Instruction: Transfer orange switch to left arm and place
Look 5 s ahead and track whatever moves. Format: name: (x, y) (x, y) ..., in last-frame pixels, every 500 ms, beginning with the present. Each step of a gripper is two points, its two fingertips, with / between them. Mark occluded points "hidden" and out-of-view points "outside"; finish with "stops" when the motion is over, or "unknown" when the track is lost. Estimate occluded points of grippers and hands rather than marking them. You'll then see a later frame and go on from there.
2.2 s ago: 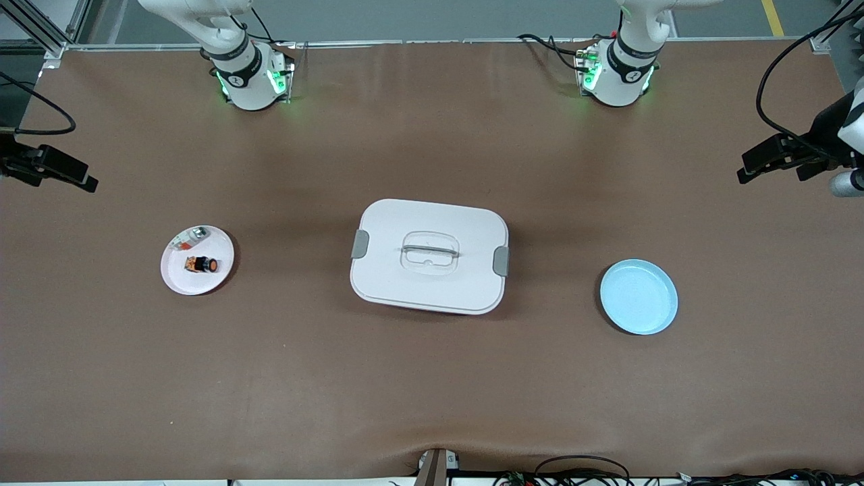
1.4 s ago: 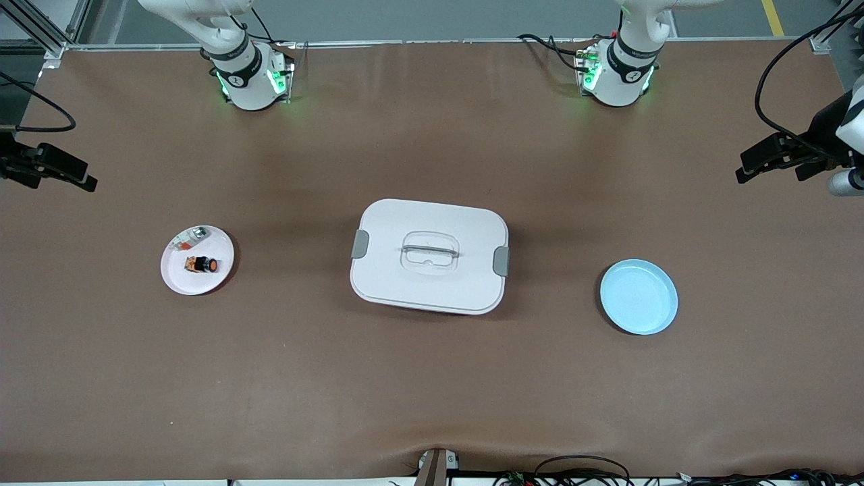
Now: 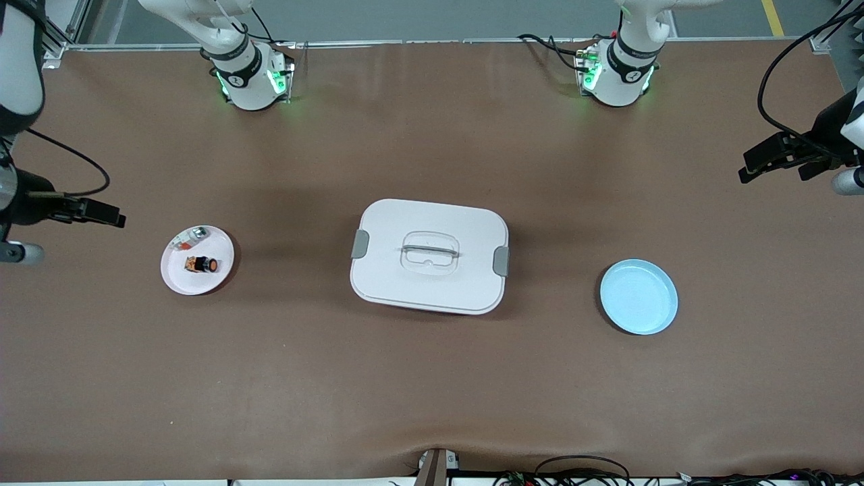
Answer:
robot's right gripper: (74, 219)/(122, 223) (98, 231)/(143, 236) (134, 257)/(173, 262) (142, 272)/(179, 277) (151, 279)/(186, 283) (162, 274)/(195, 278) (168, 270)/(200, 274) (173, 267)/(205, 272) (174, 266)/(206, 270) (179, 263)/(211, 266) (185, 262)/(216, 264)

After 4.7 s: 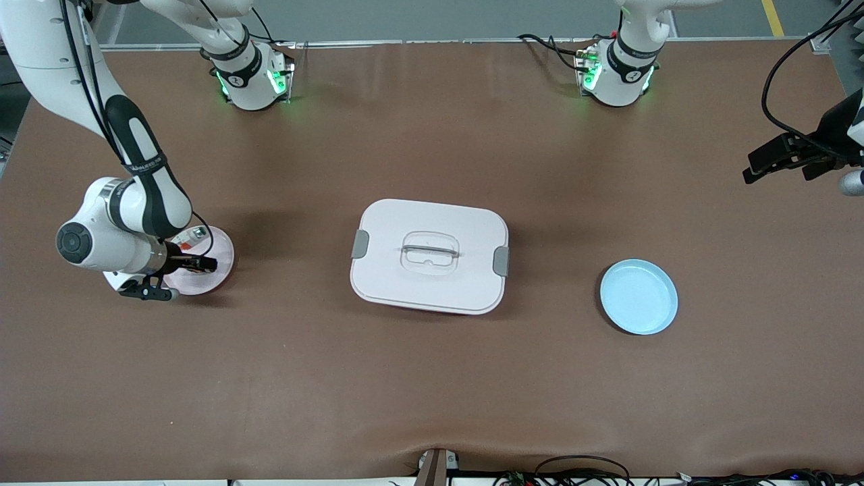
orange and black switch: (201, 265) (204, 263) (201, 263) (214, 254) (228, 244) (282, 230) (345, 211) (400, 189) (450, 182) (485, 185) (498, 197)
robot's left gripper: (747, 179)/(802, 176) (747, 179)/(801, 176) (747, 179)/(801, 176) (748, 179)/(802, 176) (726, 170)/(777, 171) (675, 135)/(710, 151) (594, 133)/(625, 152) (518, 168)/(552, 181) (476, 191)/(510, 198) (474, 197)/(507, 202) (477, 199)/(511, 203)
robot's right gripper: (181, 262)/(212, 265) (187, 262)/(216, 264) (187, 263)/(211, 264) (178, 256)/(202, 258) (213, 235)/(235, 245) (279, 220)/(299, 240) (340, 193)/(358, 221) (404, 171)/(414, 210) (470, 165)/(471, 207) (494, 166)/(492, 208) (514, 187)/(510, 227)

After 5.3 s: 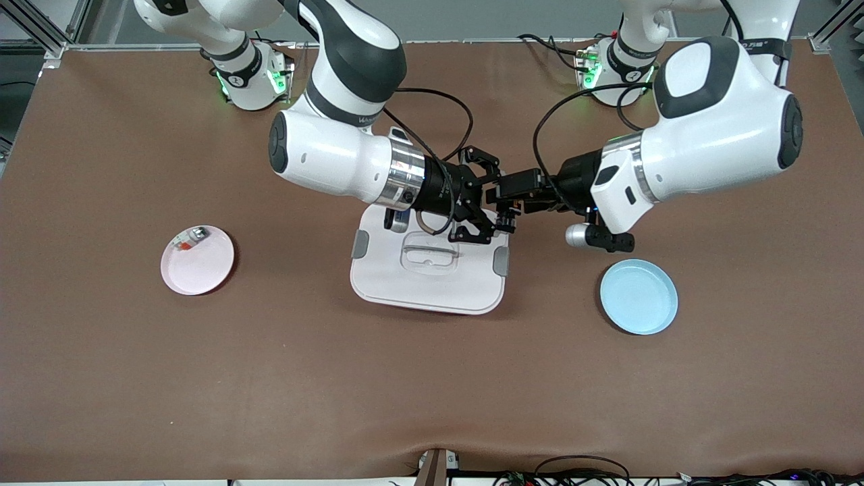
orange and black switch: (504, 201) (506, 198) (507, 199) (508, 200) (515, 199) (562, 185) (617, 166) (664, 152) (683, 182) (699, 218) (690, 241)
robot's left gripper: (488, 198)/(523, 207) (502, 199)/(536, 210) (500, 200)/(516, 205) (501, 200)/(514, 204) (506, 200)/(518, 204) (555, 186)/(567, 190) (608, 160)/(623, 165) (657, 148)/(675, 151) (691, 166)/(709, 161) (702, 219)/(710, 204) (677, 258)/(680, 243)
robot's right gripper: (516, 188)/(512, 229) (519, 186)/(514, 227) (519, 187)/(515, 227) (520, 187)/(516, 227) (516, 182)/(509, 236) (477, 194)/(475, 249) (378, 189)/(400, 232) (284, 190)/(321, 214) (205, 203)/(253, 203) (150, 204)/(200, 202) (119, 186)/(171, 187)

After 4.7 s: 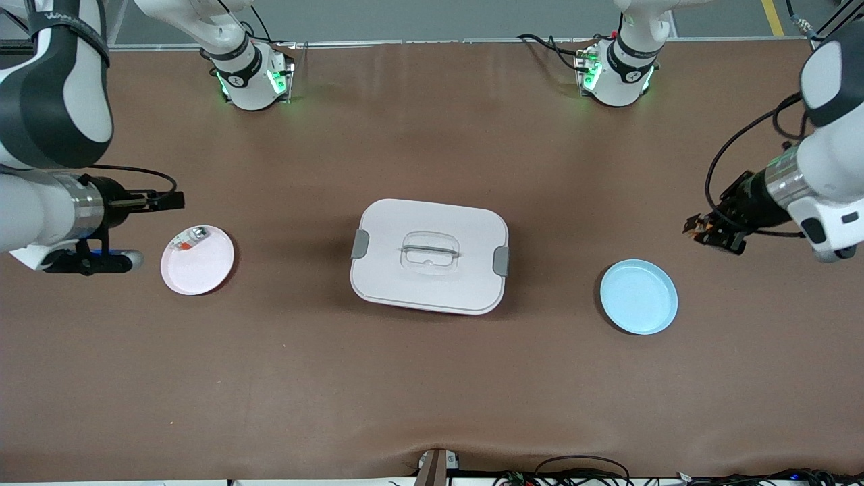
orange and black switch: (703, 229) (684, 246) (664, 263) (644, 280) (642, 289) (641, 292) (642, 292) (647, 294) stops
robot's left gripper: (700, 239)/(705, 223) (668, 262)/(670, 248) (656, 274)/(656, 261) (641, 286)/(642, 273) (642, 297)/(642, 284) (639, 299)/(640, 286) (641, 299)/(641, 287) (646, 301)/(646, 289) (646, 307)/(647, 284) (653, 309)/(666, 276) (647, 283)/(680, 269)
robot's right gripper: (132, 199)/(182, 198) (113, 186)/(165, 188) (100, 198)/(151, 202) (87, 190)/(138, 195) (95, 175)/(147, 179) (88, 174)/(142, 179) (82, 174)/(136, 180) (61, 173)/(113, 182) (63, 178)/(113, 186) (44, 178)/(98, 185) (43, 182)/(97, 188)

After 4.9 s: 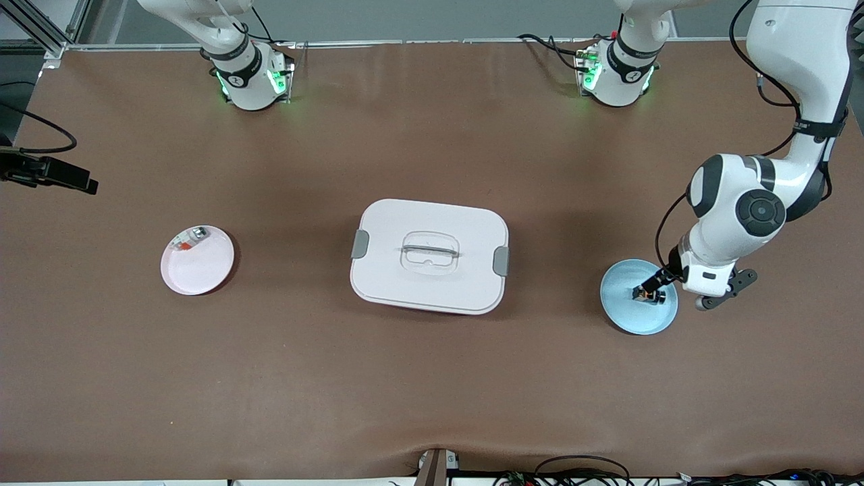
robot's left gripper: (649, 288)/(679, 269) (653, 273)/(692, 274) (675, 273)/(718, 274) (704, 254)/(750, 251) (735, 202)/(788, 198) (763, 184)/(821, 180) (765, 199)/(823, 196) (737, 186)/(793, 184) (747, 186)/(803, 185) (745, 186)/(801, 185) (737, 186)/(793, 187)
robot's right gripper: (40, 182)/(95, 188) (49, 172)/(101, 178) (47, 175)/(100, 181) (49, 163)/(101, 169) (55, 150)/(105, 158) (53, 147)/(104, 155) (55, 149)/(106, 156) (55, 149)/(106, 156) (51, 149)/(102, 156) (44, 145)/(97, 153) (40, 153)/(94, 161)

